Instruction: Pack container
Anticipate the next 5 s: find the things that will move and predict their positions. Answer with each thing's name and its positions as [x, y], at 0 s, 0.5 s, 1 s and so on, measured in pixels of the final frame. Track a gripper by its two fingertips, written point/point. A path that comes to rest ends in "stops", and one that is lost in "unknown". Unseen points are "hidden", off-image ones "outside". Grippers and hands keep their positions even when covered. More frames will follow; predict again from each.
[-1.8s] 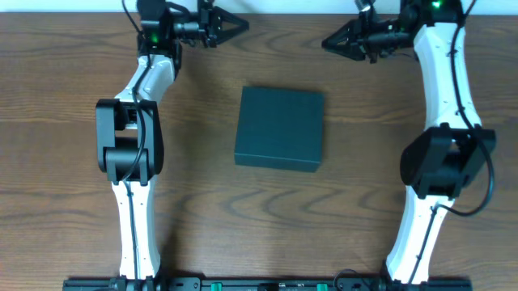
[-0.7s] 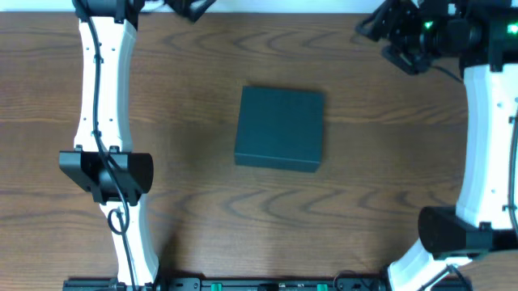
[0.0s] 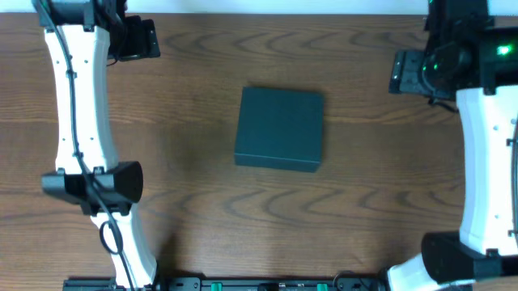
dark green box: [279, 129] [279, 129] [279, 129] [279, 128] [279, 126] [278, 124] [277, 118] [276, 112] [280, 108] stops
left gripper: [151, 24]/[155, 52] [163, 99]/[165, 126] [180, 117]/[185, 137] [205, 115]/[206, 119] [221, 109]/[221, 113] [236, 104]/[236, 107] [236, 97]/[236, 100] [236, 90]/[236, 93] [238, 87]/[238, 91] [239, 87]/[239, 91] [232, 85]/[232, 88]
right gripper: [391, 89]/[397, 55] [382, 152]/[388, 124] [363, 135]/[373, 113] [337, 119]/[338, 115] [329, 114]/[330, 110] [321, 109]/[321, 106] [320, 104]/[321, 100] [319, 98]/[320, 95] [321, 92]/[322, 89] stops

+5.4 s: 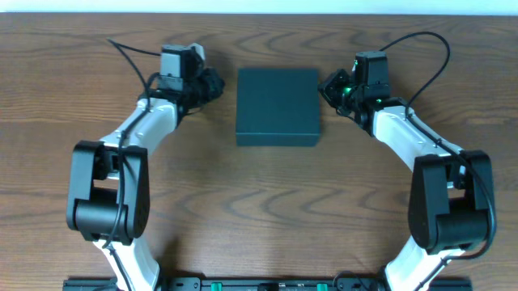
left gripper: [223, 82]/[223, 85] [176, 48]/[199, 56] [93, 144]/[149, 145] [60, 205]/[130, 204] [121, 154]/[171, 153] [145, 160]/[187, 159] [149, 183]/[184, 181] [148, 193]/[180, 192] [138, 183]/[175, 179] [134, 178]/[172, 172] [131, 176]/[169, 168]
right gripper: [319, 90]/[320, 86] [348, 73]/[355, 51] [403, 142]/[445, 137] [413, 187]/[478, 187] [359, 157]/[406, 153] [345, 163]/[385, 160] [345, 175]/[381, 183] [347, 181]/[382, 191] [358, 167]/[394, 176] [361, 163]/[398, 169] [363, 162]/[400, 167]

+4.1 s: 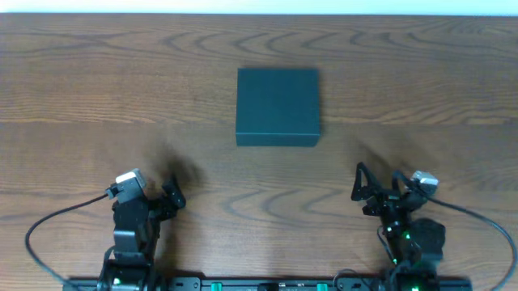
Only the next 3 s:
left gripper: [136, 179]/[174, 175] [133, 178]/[171, 171] [130, 176]/[168, 167] [127, 174]/[165, 162] stops

